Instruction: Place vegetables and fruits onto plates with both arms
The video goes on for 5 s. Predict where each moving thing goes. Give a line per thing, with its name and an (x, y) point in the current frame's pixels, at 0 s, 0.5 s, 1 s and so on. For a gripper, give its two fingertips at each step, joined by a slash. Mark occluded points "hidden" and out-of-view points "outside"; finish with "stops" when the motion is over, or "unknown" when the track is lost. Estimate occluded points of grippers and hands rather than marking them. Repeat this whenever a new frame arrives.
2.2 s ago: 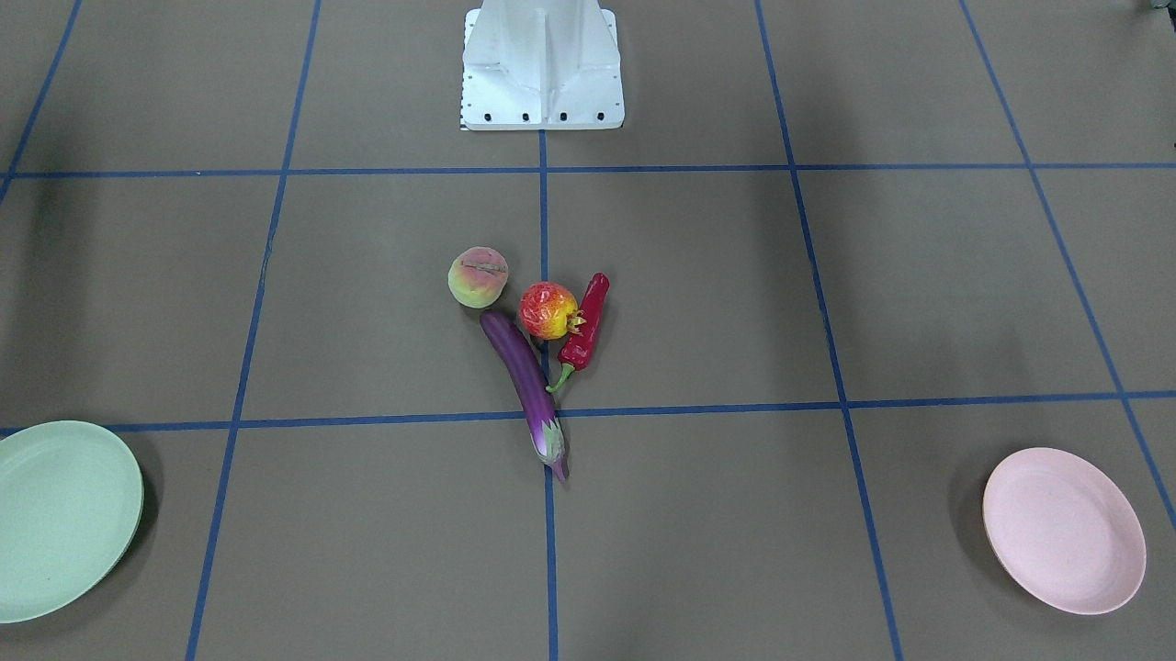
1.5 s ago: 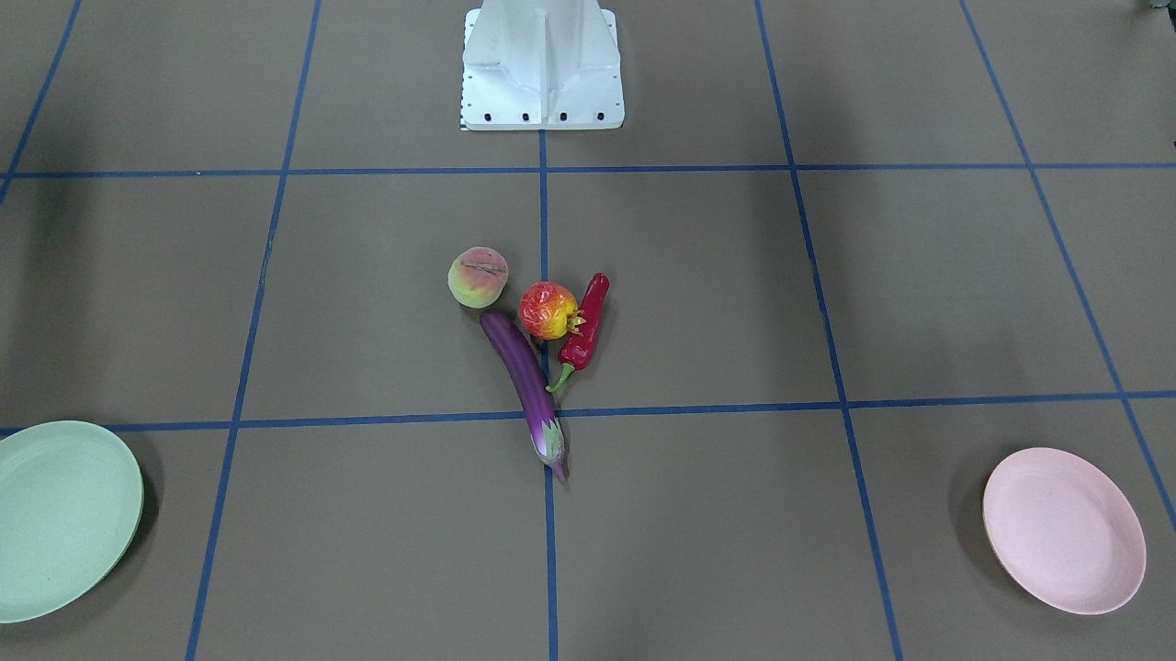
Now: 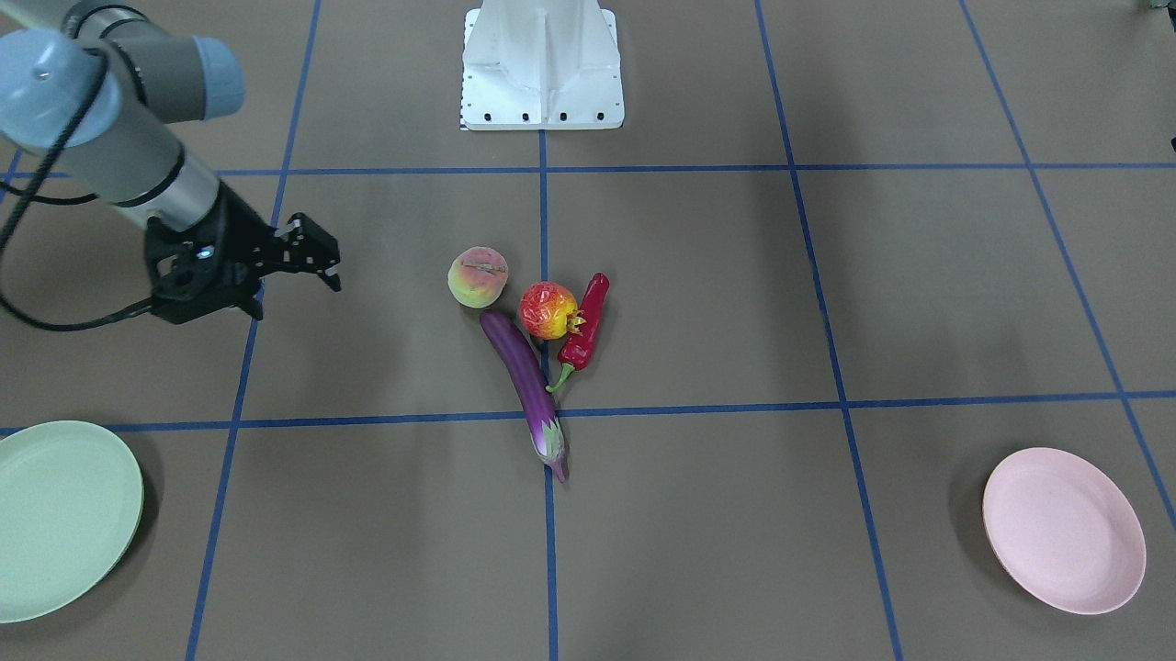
pink and yellow peach: (478, 277) (478, 277) (478, 277) (477, 278) (477, 280) (476, 281) (475, 282) (437, 305) (313, 379) (189, 454) (138, 462)
robot's right gripper: (335, 288)/(264, 315) (473, 249)/(406, 266) (521, 255)/(456, 266) (509, 267)/(444, 278) (507, 266)/(445, 278) (506, 270)/(445, 281) (506, 270)/(452, 281) (489, 278)/(432, 291) (378, 335)/(313, 359) (224, 424)/(159, 464) (111, 466)/(47, 510)

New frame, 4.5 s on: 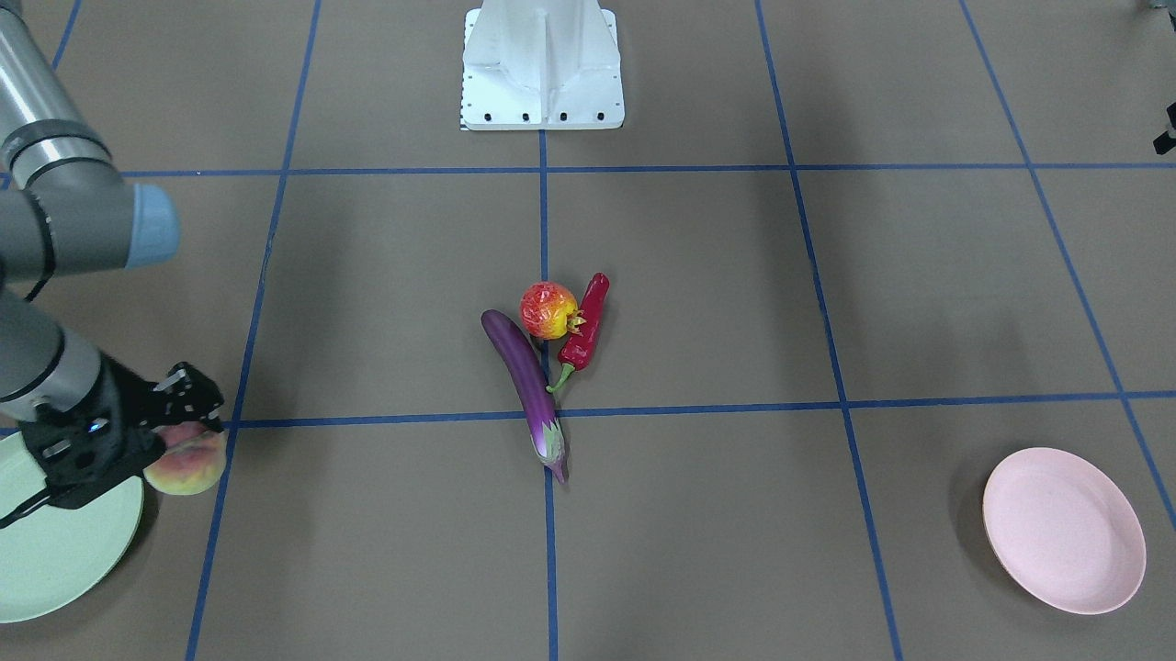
pink and yellow peach: (184, 457) (136, 462) (88, 467) (70, 478) stops
robot's right gripper: (217, 428)/(152, 468) (109, 466)/(45, 509) (98, 462)/(23, 504) (192, 452)/(114, 485) (402, 397)/(330, 420) (543, 335)/(473, 351) (570, 297)/(506, 320) (576, 275)/(519, 302) (575, 276)/(518, 303) (571, 289)/(514, 315) (571, 295)/(515, 321)

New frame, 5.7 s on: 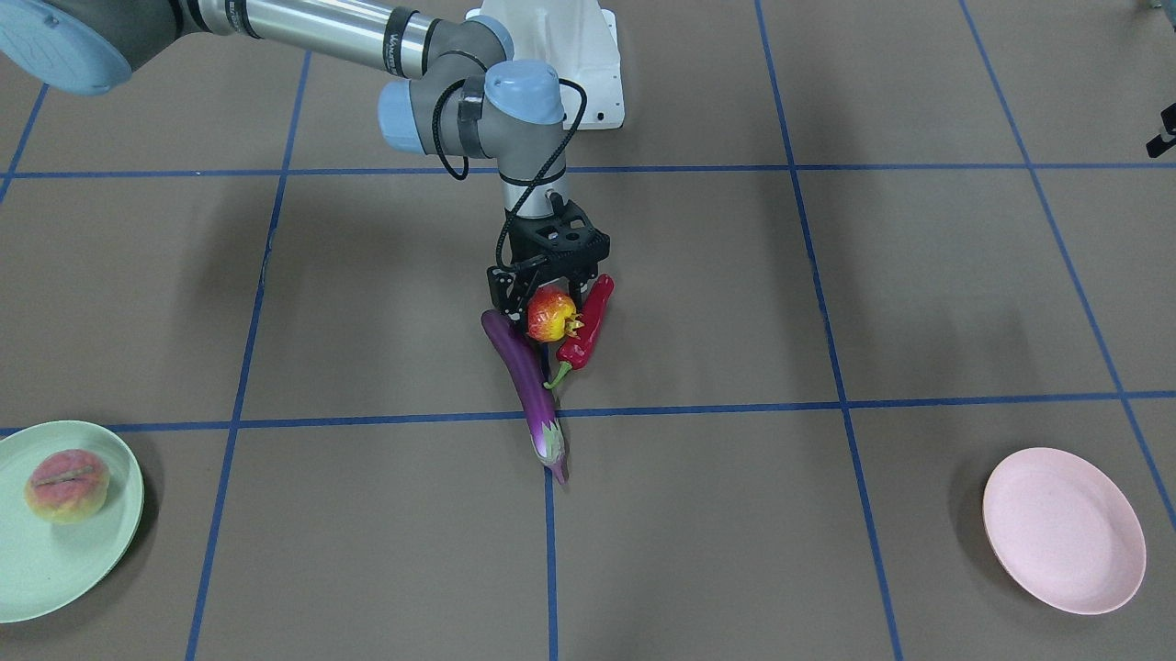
red and yellow pomegranate: (551, 312) (555, 309) (446, 361) (278, 440) (11, 500) (4, 519) (2, 537) stops
robot's left gripper: outside/(1150, 152) outside/(1150, 153) outside/(1150, 153) outside/(1146, 153) outside/(1142, 154) outside/(1140, 155) outside/(1140, 155) outside/(1140, 162) outside/(1151, 183) outside/(1104, 223) (978, 287)/(910, 275)
robot's right gripper: (577, 309)/(525, 331) (582, 306)/(533, 327) (534, 344)/(475, 362) (318, 437)/(247, 445) (44, 487)/outside outside outside outside outside outside outside

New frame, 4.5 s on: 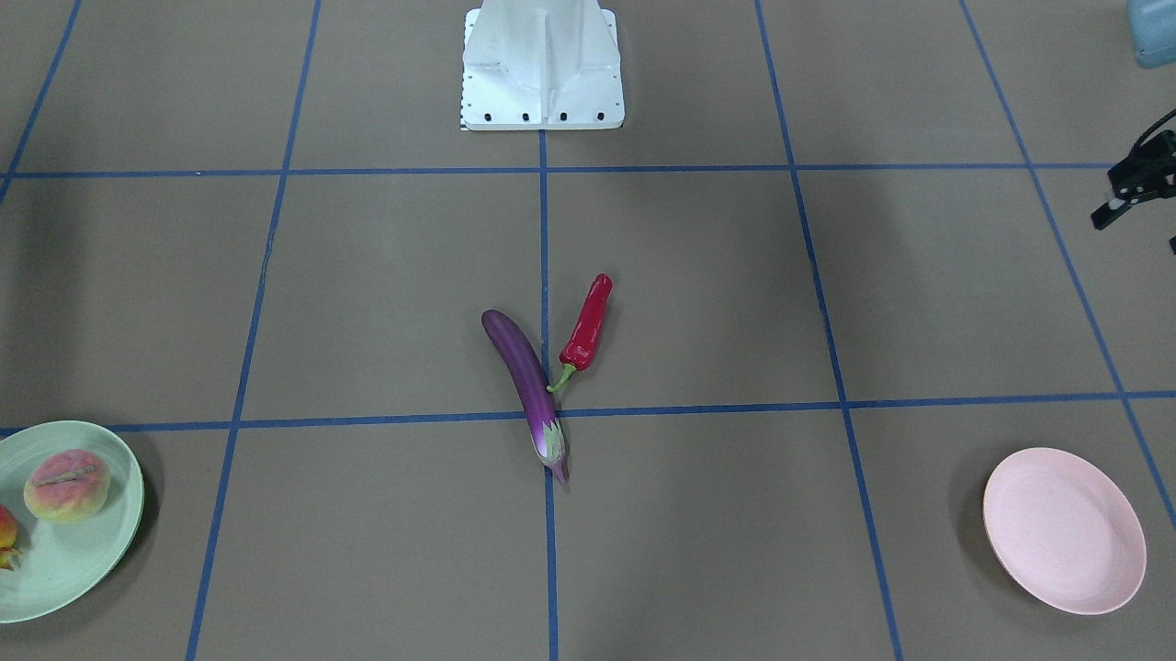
red chili pepper: (584, 329) (584, 329) (584, 329) (584, 329) (584, 329) (608, 346) (645, 374) (712, 404) (849, 442) (986, 480) (1043, 495)
robot's left gripper: (1168, 250)/(1095, 226) (968, 288)/(899, 275) (744, 303)/(681, 293) (642, 330)/(579, 327) (612, 335)/(550, 332) (601, 339)/(561, 337) (604, 355)/(582, 354) (726, 406)/(703, 403) (956, 471)/(931, 466) (1070, 484)/(1040, 478) (1091, 494)/(1011, 477)

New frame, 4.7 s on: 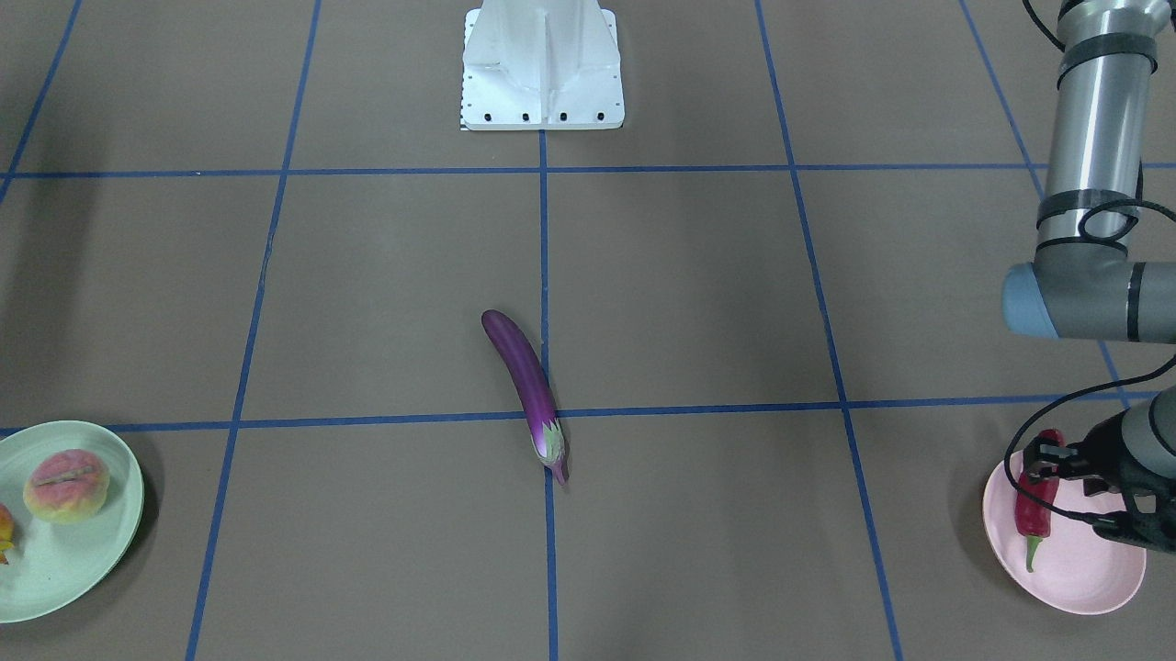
purple eggplant: (529, 389) (529, 389) (529, 389) (529, 389) (528, 391) (525, 396) (521, 402) (580, 431) (698, 472) (871, 511) (1043, 551)
robot's left gripper: (1082, 488)/(1034, 478) (1054, 486)/(975, 474) (824, 438)/(754, 438) (630, 390)/(563, 402) (553, 360)/(491, 378) (536, 360)/(481, 376) (522, 369)/(495, 376) (547, 390)/(518, 394) (718, 446)/(688, 442) (948, 504)/(917, 492) (1095, 535)/(1060, 519)

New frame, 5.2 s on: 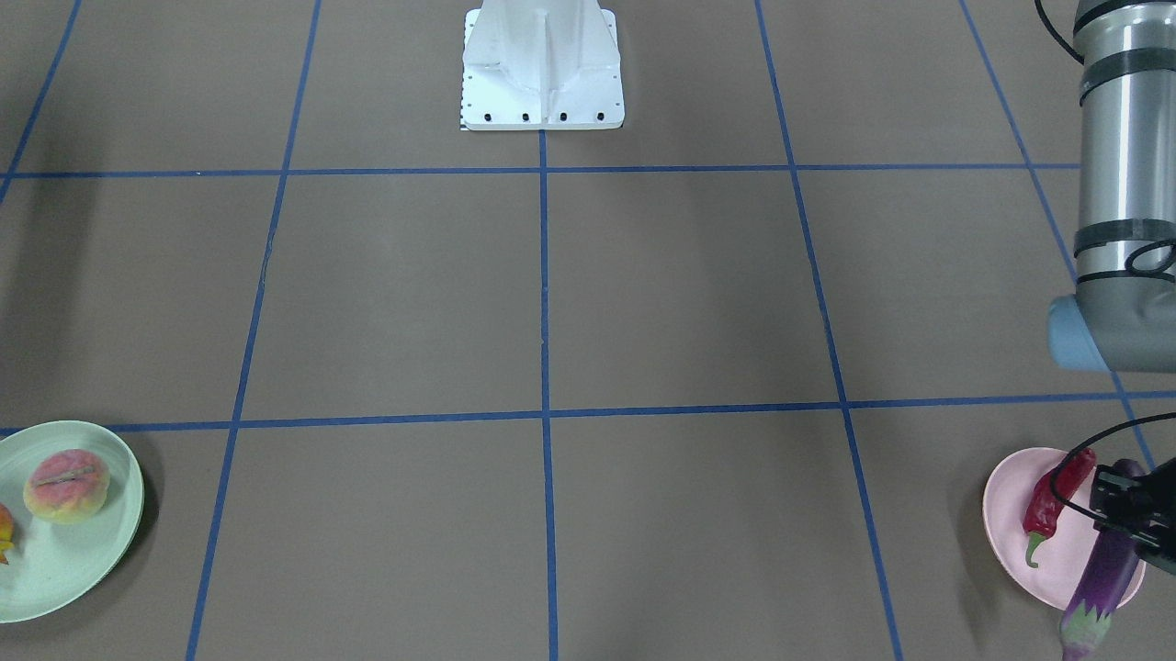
robot's left gripper: (1130, 540)/(1096, 524) (1161, 548)/(1121, 529) outside/(1092, 520) (1159, 495)/(1085, 466) outside/(1156, 373) outside outside outside outside outside outside

